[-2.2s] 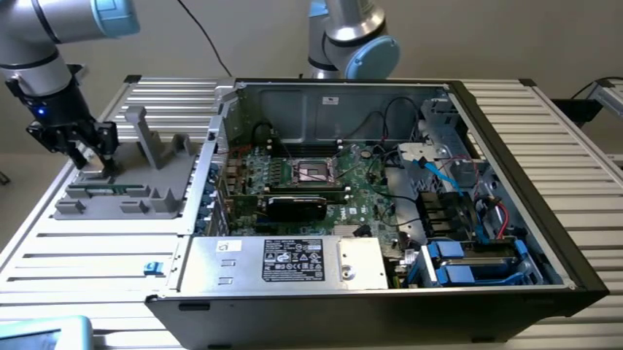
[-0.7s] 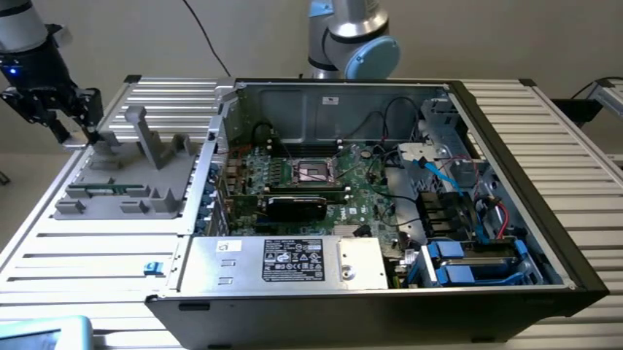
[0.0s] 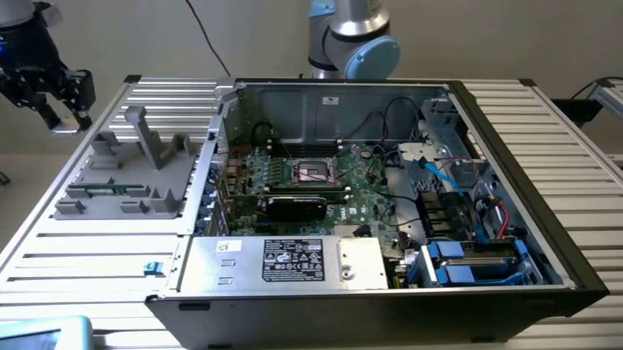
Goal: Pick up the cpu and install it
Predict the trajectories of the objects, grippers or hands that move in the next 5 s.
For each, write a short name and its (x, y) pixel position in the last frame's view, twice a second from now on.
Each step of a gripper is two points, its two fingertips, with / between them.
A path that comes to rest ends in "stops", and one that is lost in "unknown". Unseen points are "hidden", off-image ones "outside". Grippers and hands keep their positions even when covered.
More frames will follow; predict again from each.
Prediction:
silver square CPU: (67, 125) (62, 115) (59, 105) (57, 96) (56, 87) (57, 84) (60, 84) (64, 84) (73, 83) (84, 82) (96, 81)
gripper: (85, 127)/(57, 126) (80, 116)/(51, 115) (76, 105)/(46, 104) (73, 94)/(43, 92) (75, 88)/(44, 86) (79, 85)/(48, 83) (83, 85)/(52, 83) (84, 85)/(52, 83) (93, 84)/(62, 83) (105, 84)/(74, 82) (117, 84)/(86, 82)

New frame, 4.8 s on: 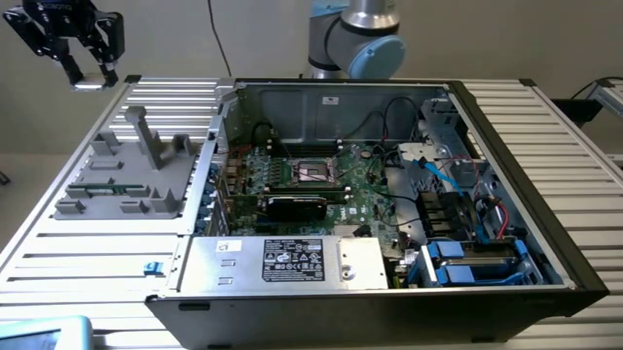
silver square CPU: (91, 82) (104, 81) (117, 80) (130, 79) (143, 77) (156, 76) (170, 75) (185, 75) (200, 74) (215, 74) (231, 75)
gripper: (112, 84)/(81, 82) (124, 83)/(93, 82) (136, 83)/(106, 82) (149, 82)/(118, 81) (162, 81)/(132, 79) (175, 79)/(145, 77) (189, 78)/(159, 75) (204, 77)/(174, 75) (219, 77)/(188, 75) (233, 77)/(203, 76) (247, 78)/(217, 76)

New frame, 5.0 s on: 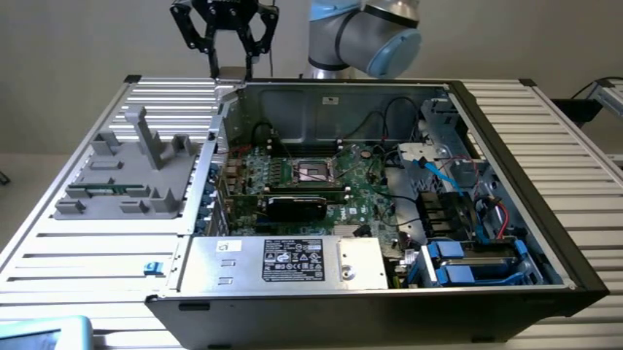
silver square CPU: (231, 75) (241, 75) (250, 75) (258, 76) (267, 76) (273, 76) (277, 78) (280, 80) (283, 82) (288, 84) (292, 87)
gripper: (247, 78)/(217, 76) (257, 78)/(226, 76) (268, 79)/(238, 77) (276, 79)/(246, 77) (284, 79)/(254, 77) (289, 79)/(259, 77) (292, 80)/(263, 79) (295, 82)/(265, 81) (298, 84)/(269, 83) (302, 86)/(273, 85) (306, 89)/(277, 88)

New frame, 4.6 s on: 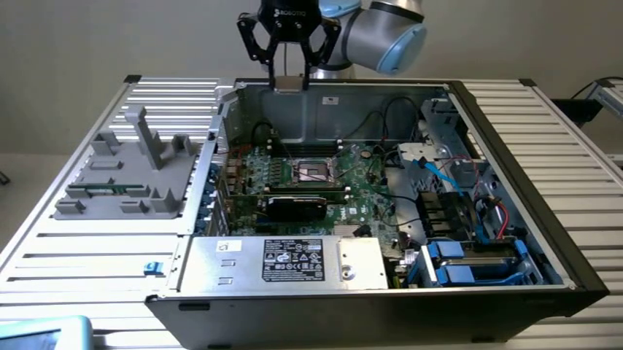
silver square CPU: (289, 85) (293, 87) (297, 90) (303, 92) (309, 95) (312, 97) stops
gripper: (303, 87)/(274, 86) (307, 90)/(278, 89) (312, 92)/(284, 91) (319, 95)/(290, 94) (323, 98)/(295, 97) (325, 102)/(298, 101) stops

